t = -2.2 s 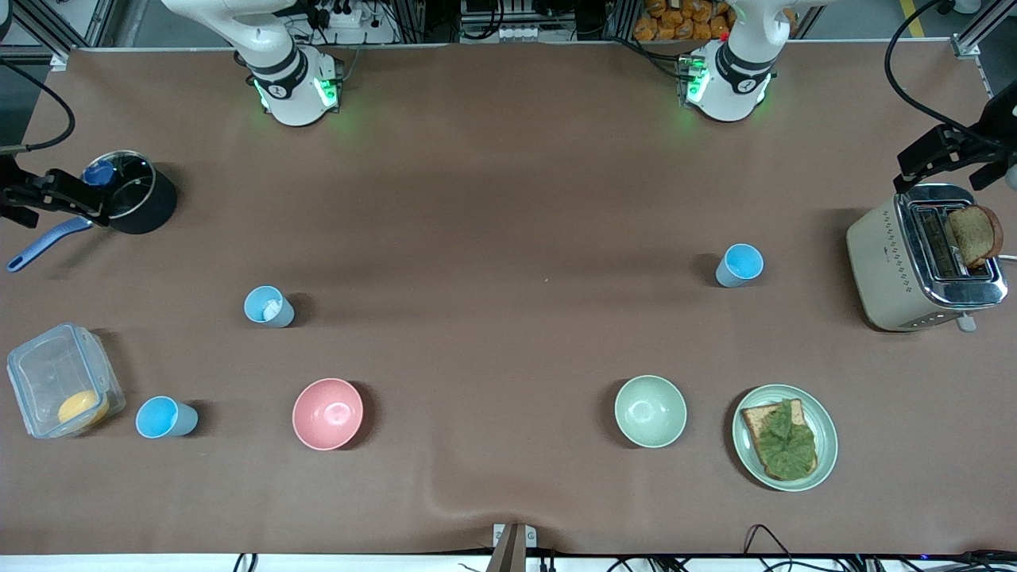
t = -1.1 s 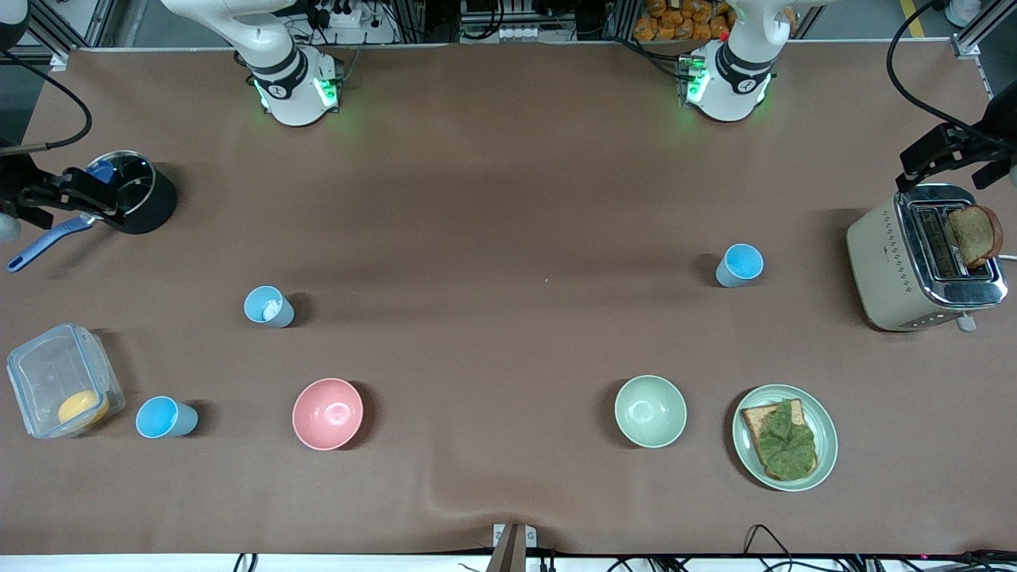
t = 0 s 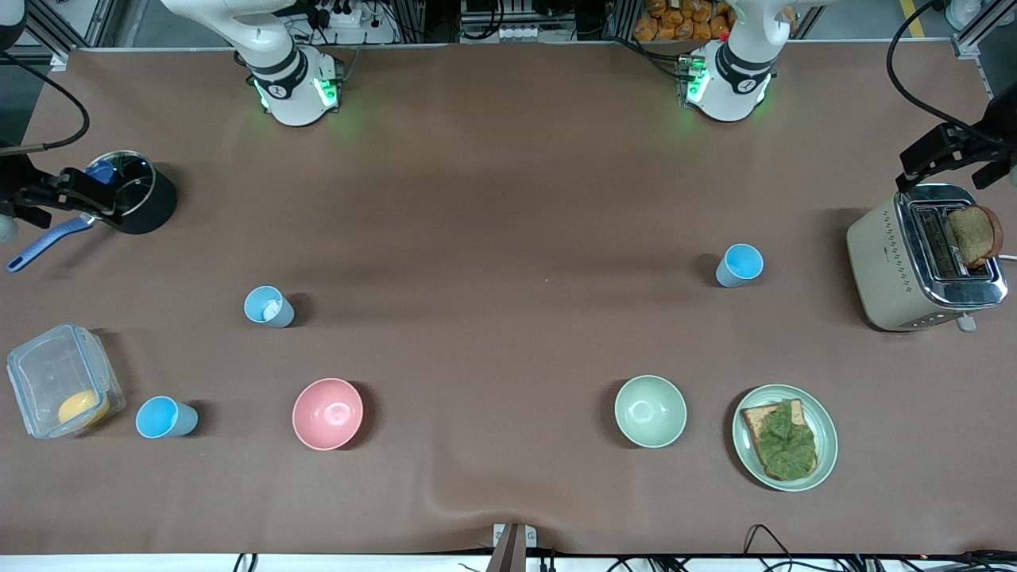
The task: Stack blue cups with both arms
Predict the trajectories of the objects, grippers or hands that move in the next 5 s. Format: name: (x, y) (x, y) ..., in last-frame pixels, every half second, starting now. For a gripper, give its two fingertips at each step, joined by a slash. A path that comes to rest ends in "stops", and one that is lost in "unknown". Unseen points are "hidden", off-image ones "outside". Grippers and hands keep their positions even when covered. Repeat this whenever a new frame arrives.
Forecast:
robot's left gripper: (902, 188)/(973, 183) (902, 188)/(973, 183) (902, 188)/(973, 183) (902, 188)/(973, 183) (902, 188)/(973, 183) (902, 187)/(973, 183) (903, 187)/(973, 183) (907, 188)/(977, 183) (902, 198)/(971, 193) (888, 203)/(957, 199) (880, 208)/(947, 205)
robot's right gripper: (51, 221)/(117, 218) (50, 220)/(115, 218) (49, 220)/(115, 218) (49, 221)/(114, 219) (52, 220)/(117, 218) (96, 238)/(152, 238) (158, 279)/(203, 280) (200, 283)/(239, 286) (231, 292)/(264, 292) (248, 295)/(261, 295) (255, 292)/(257, 292)

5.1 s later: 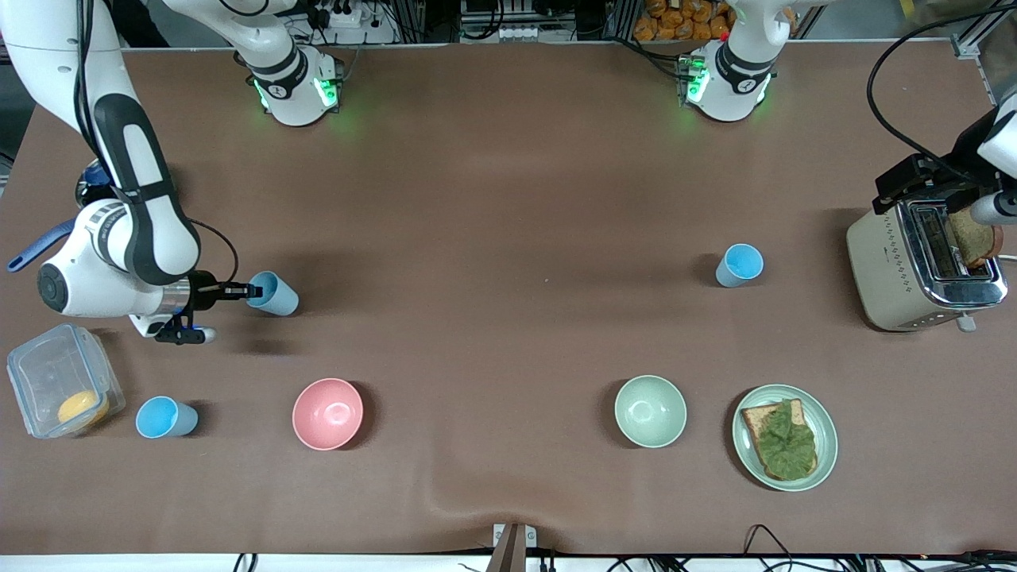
blue cup with white inside: (273, 294) (308, 282) (397, 270) (480, 266) (500, 274) stops
blue cup: (739, 265) (739, 265) (739, 265) (739, 265) (739, 265) (739, 265) (739, 265) (738, 265) (737, 265) (735, 265) (717, 269)
robot's left gripper: (878, 210)/(946, 207) (879, 215)/(946, 213) (866, 221)/(930, 219) (836, 236)/(895, 235) (790, 252)/(844, 254) (751, 259)/(801, 261) (719, 258)/(764, 262) (703, 261)/(745, 265) (703, 264)/(734, 266) (720, 262)/(723, 262) (722, 260)/(724, 261)
robot's right gripper: (257, 290)/(258, 290) (291, 278)/(293, 278) (382, 265)/(384, 266) (466, 259)/(468, 260) (488, 264)/(494, 266) (473, 263)/(505, 278) (376, 246)/(421, 261) (245, 230)/(298, 235) (123, 203)/(182, 198) (122, 215)/(182, 206) (91, 215)/(155, 208)

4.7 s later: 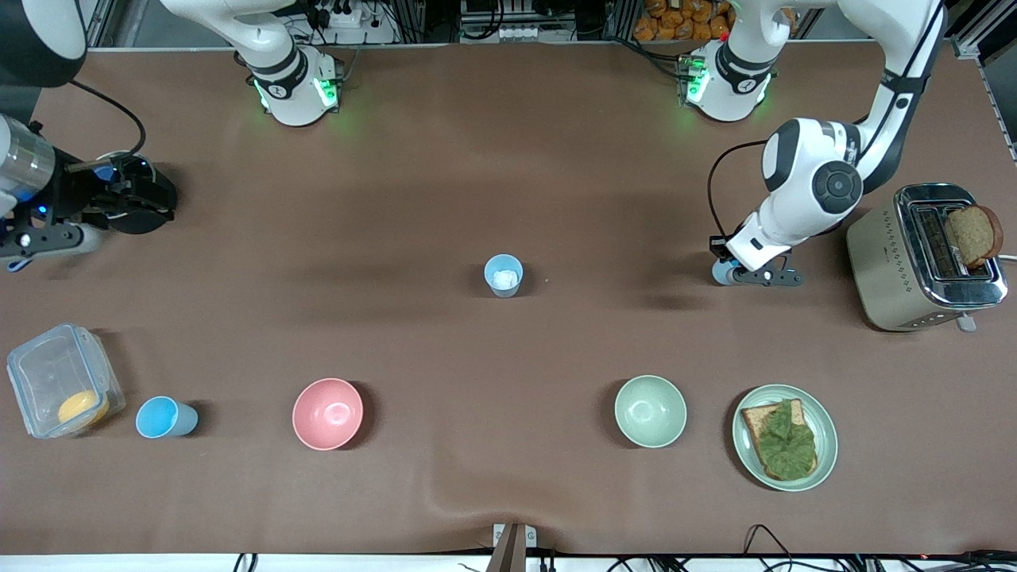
blue cup: (734, 265) (704, 272) (651, 262) (583, 242) (539, 240) (516, 253) (506, 259) (504, 262) stops
robot's left gripper: (723, 259)/(725, 260) (705, 261)/(707, 262) (639, 254)/(641, 254) (562, 225)/(564, 225) (525, 227)/(527, 227) (508, 240)/(510, 240) (493, 251)/(495, 251) (487, 257)/(489, 257) stops
robot's right gripper: (109, 222)/(169, 214) (77, 213)/(142, 206) (69, 207)/(136, 201) stops

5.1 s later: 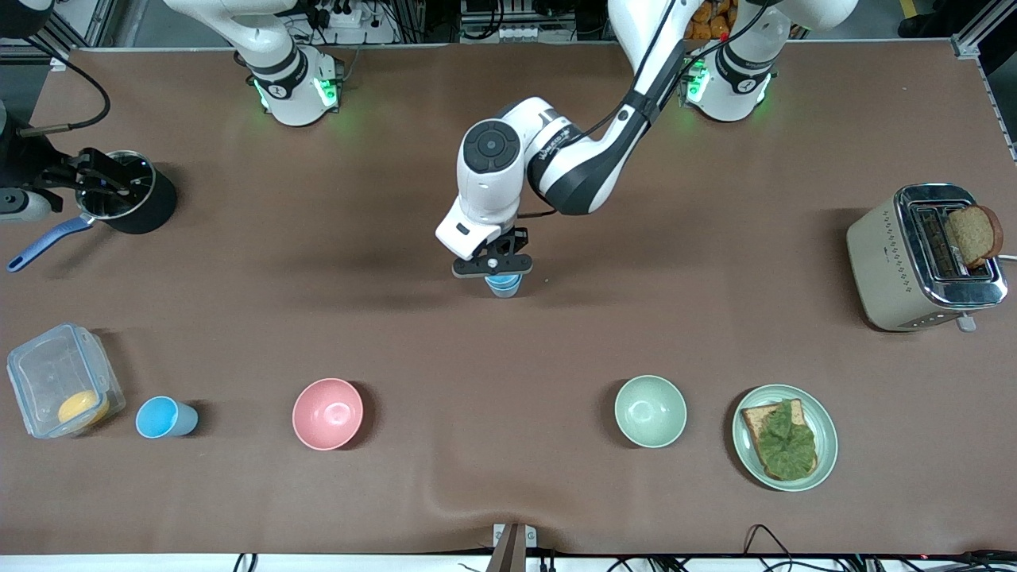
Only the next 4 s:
robot's left gripper: (477, 259)/(496, 258) (513, 275)/(562, 266) (611, 249)/(665, 242) (719, 229)/(775, 226) (792, 208)/(854, 210) (820, 202)/(884, 205) stops

